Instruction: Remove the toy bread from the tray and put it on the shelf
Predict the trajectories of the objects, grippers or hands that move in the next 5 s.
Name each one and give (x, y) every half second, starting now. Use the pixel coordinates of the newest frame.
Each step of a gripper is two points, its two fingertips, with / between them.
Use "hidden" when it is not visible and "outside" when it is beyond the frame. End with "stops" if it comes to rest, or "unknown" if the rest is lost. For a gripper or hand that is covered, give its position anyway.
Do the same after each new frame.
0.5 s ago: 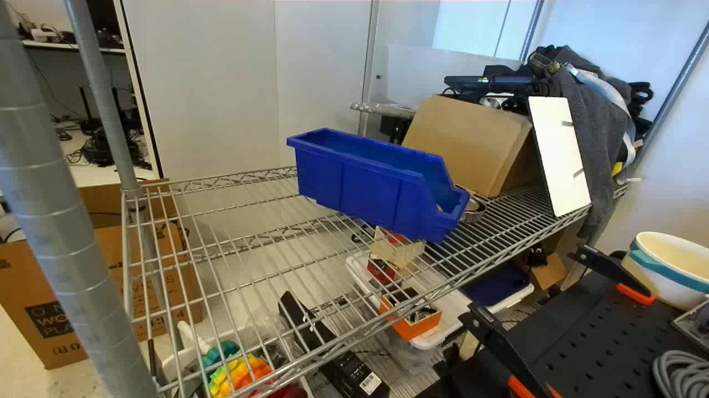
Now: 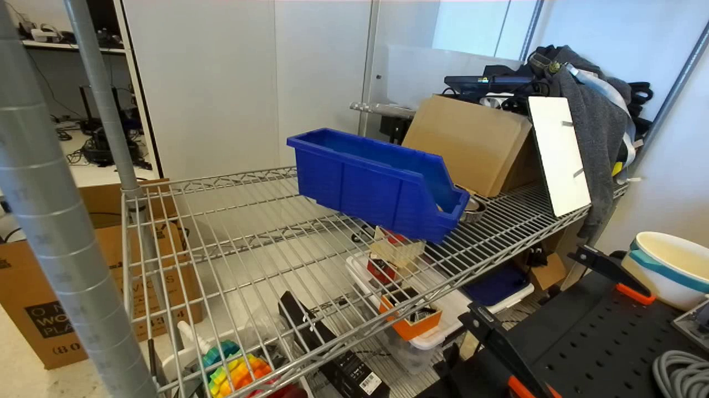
tan toy bread: (417, 207) (417, 207) (417, 207) (417, 207) (417, 207) (417, 207) (417, 207) hidden hidden hidden (378, 146)
gripper: outside outside (516, 63)/(486, 68) (475, 121)/(441, 122) (460, 154)/(422, 152) (451, 170)/(410, 164) (440, 189)/(399, 182) (423, 211)/(391, 206) (404, 205)/(393, 203) (386, 174)/(385, 174) (369, 119)/(369, 119)

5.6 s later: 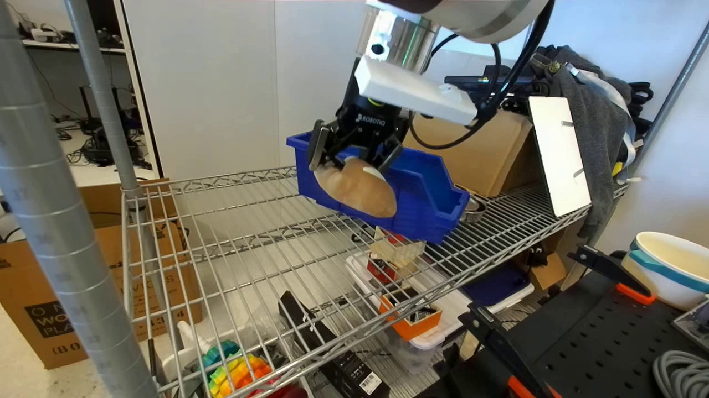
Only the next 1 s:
tan toy bread: (356, 187) (378, 237) (385, 255)
gripper: (344, 187)/(344, 187) (361, 241)/(361, 241) (377, 258)/(364, 264)

